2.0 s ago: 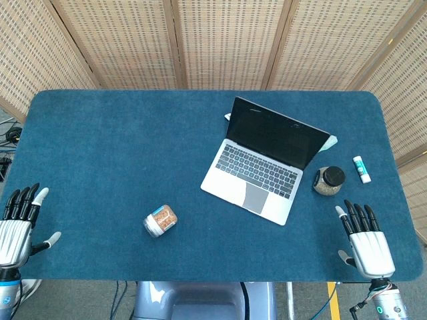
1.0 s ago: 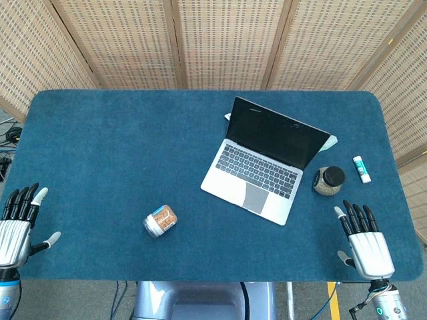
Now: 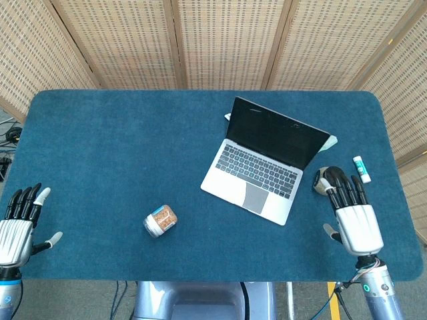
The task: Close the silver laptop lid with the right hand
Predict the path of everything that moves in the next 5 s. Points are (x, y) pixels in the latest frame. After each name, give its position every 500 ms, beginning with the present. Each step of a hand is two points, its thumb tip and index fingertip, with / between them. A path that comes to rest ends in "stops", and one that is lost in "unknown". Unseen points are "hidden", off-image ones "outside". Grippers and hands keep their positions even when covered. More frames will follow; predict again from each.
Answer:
right robot hand: (325, 225)/(322, 179) (308, 172)/(302, 135) (294, 146)/(287, 114) (293, 135)/(286, 107) (284, 129)/(279, 103) (286, 129)/(284, 103) (287, 129)/(285, 103) (286, 131)/(284, 108) (281, 134)/(279, 114) (281, 139)/(278, 121) (280, 142)/(278, 123)

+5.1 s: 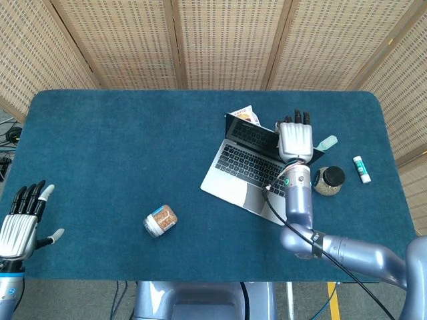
silver laptop: (260, 169) (259, 170) (258, 173) (255, 178) (253, 181) stops
right robot hand: (280, 143)/(278, 124) (279, 147)/(277, 129) (278, 153)/(276, 135) (276, 165)/(274, 147) (274, 173)/(272, 155) (273, 179)/(272, 161) (266, 186)/(263, 171) (264, 191)/(262, 176) (264, 195)/(262, 181) (263, 200)/(262, 187) (263, 205)/(262, 193)

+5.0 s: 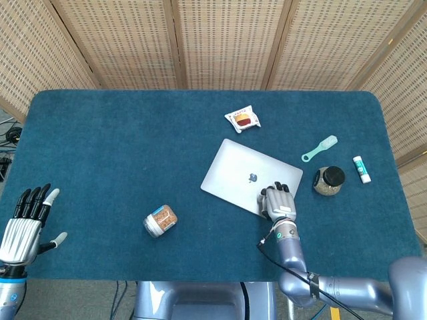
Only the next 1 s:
right robot hand: (263, 205)/(262, 193) (271, 199)/(267, 182) (292, 208)/(290, 162)

